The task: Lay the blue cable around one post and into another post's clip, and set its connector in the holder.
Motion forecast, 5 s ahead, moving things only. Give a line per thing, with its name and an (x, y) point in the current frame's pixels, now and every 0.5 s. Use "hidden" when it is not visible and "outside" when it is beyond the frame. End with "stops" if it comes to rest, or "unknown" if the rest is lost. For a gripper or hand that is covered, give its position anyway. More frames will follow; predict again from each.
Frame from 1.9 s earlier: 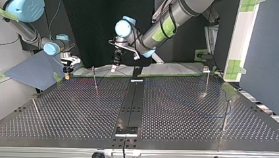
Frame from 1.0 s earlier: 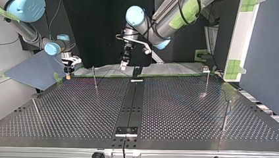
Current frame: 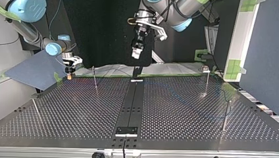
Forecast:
blue cable: (168, 89) (168, 89) (168, 89) (168, 89) (168, 89) (167, 89) (166, 89) (164, 90) (161, 91) (159, 91) (156, 92)
small gray connector: (71, 77) (71, 78) (72, 78) (72, 78) (73, 78) (70, 79) (71, 85) (73, 93) (62, 95) (51, 98) (40, 97)
robot's left gripper: (135, 57) (144, 51) (151, 44) (158, 34) (160, 32) (160, 33) (160, 33) (161, 34) (162, 34) stops
robot's right gripper: (71, 76) (72, 76) (73, 77) (74, 77) (74, 77) (71, 78) (72, 83) (74, 90) (68, 94) (55, 97) (41, 93)

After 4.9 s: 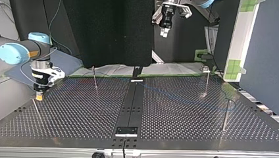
small gray connector: (41, 97) (35, 94) (32, 91) (32, 92) (36, 92) (37, 91) (36, 89) (36, 91) (36, 92) stops
robot's left gripper: (163, 35) (164, 36) (165, 36) (167, 36) (169, 36) (170, 37) (172, 38) (173, 38) (174, 38) stops
robot's right gripper: (43, 95) (38, 88) (33, 89) (33, 90) (38, 91) (43, 90) (38, 88) (37, 90) stops

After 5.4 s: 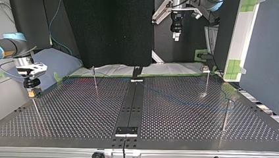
robot's right gripper: (35, 92) (35, 92) (36, 92) (35, 94) (36, 94) (36, 94) (35, 94) (35, 94) (34, 94) (32, 94) (25, 93)

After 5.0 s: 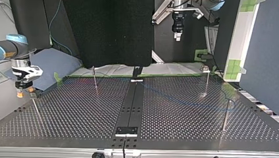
robot's left gripper: (177, 38) (177, 38) (177, 38) (177, 37) (176, 39) (174, 48) (175, 50) (175, 49) (177, 50) stops
robot's right gripper: (25, 93) (27, 85) (28, 82) (40, 79) (54, 82) (72, 81) (90, 76) (107, 72) (114, 67) (120, 62) (125, 56)

